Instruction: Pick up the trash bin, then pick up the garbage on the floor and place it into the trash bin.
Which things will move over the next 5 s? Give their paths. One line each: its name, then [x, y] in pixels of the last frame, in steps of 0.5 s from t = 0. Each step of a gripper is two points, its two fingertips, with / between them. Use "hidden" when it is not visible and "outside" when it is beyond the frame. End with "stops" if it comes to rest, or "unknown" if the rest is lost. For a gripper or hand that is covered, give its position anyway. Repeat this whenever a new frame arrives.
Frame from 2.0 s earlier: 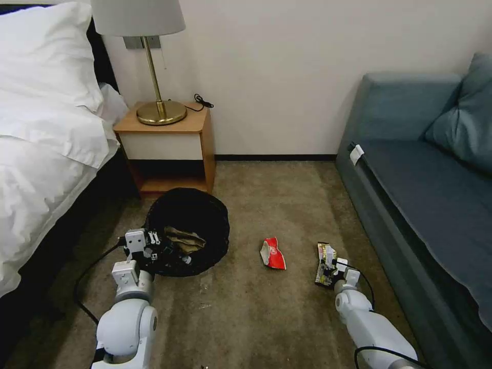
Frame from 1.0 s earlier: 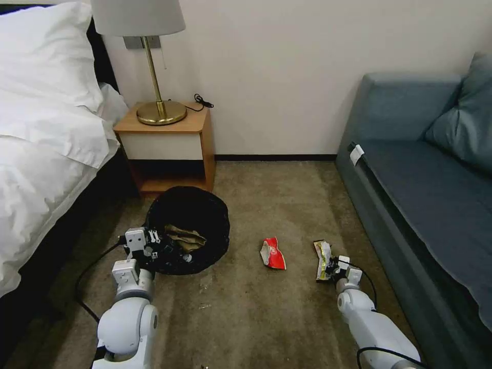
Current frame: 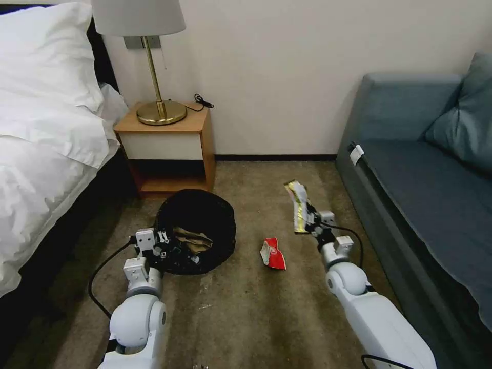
trash bin with black liner: [194, 232] [199, 232] [202, 232] [205, 231] [206, 230] [204, 228] [199, 227] [194, 226] [196, 225] [199, 227] [200, 229]
yellow and silver snack wrapper: [299, 206] [259, 193] [219, 188] [211, 203] [205, 223] [196, 234] [192, 232] [188, 231] [190, 231] [192, 232] [193, 234]
robot's left gripper: [159, 223]/[161, 223] [163, 223]/[165, 222] [167, 223]/[168, 223] [170, 222]/[172, 221] [171, 221]/[173, 221] [167, 221]/[169, 220] [163, 219]/[165, 219] [158, 215]/[159, 215] [160, 216]/[161, 215] [164, 217]/[166, 217] [165, 218]/[167, 218]
robot's right gripper: [306, 203]/[306, 203] [266, 185]/[266, 185] [232, 184]/[232, 184] [220, 197]/[220, 197] [223, 204]/[213, 208] [258, 180]/[232, 187] [286, 192]/[260, 196] [292, 208]/[267, 212] [281, 234]/[259, 241] [280, 240]/[260, 248] [279, 254]/[259, 263]

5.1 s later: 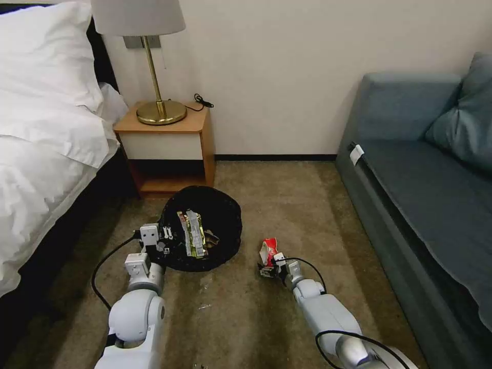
crushed red and white paper cup: [271, 254] [272, 254] [274, 253] [278, 241] [282, 201] [265, 177] [238, 185] [216, 205] [213, 220] [210, 234] [206, 243]
robot's right gripper: [278, 256]/[259, 264] [278, 257]/[268, 261] [275, 259]/[275, 259] [279, 250]/[279, 250] [287, 205]/[287, 205] [263, 183]/[263, 183] [230, 183]/[229, 183] [216, 216]/[215, 216] [220, 214]/[205, 223] [227, 212]/[200, 228] [256, 176]/[227, 186]

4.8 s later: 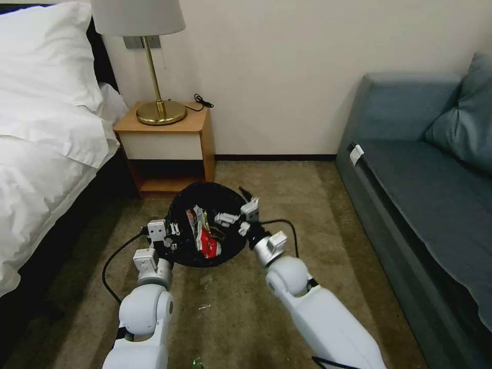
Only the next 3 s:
trash bin with black liner: [208, 224] [197, 226] [188, 229] [181, 232] [175, 232] stops
yellow and silver snack wrapper: [199, 228] [192, 230] [186, 232] [178, 235] [169, 233] stops
crushed red and white paper cup: [208, 243] [203, 242] [196, 242] [186, 243] [175, 239] [173, 242] [173, 243]
robot's left gripper: [172, 215]/[174, 215] [163, 217]/[164, 217] [158, 224]/[159, 224] [148, 233]/[149, 232] [143, 229]/[152, 224] [131, 224]/[156, 212] [131, 212]/[162, 207]
robot's right gripper: [238, 190]/[210, 203] [292, 176]/[263, 183] [323, 193]/[294, 197] [318, 199]/[289, 203] [317, 201]/[288, 205] [317, 202]/[288, 206] [344, 204]/[313, 203]

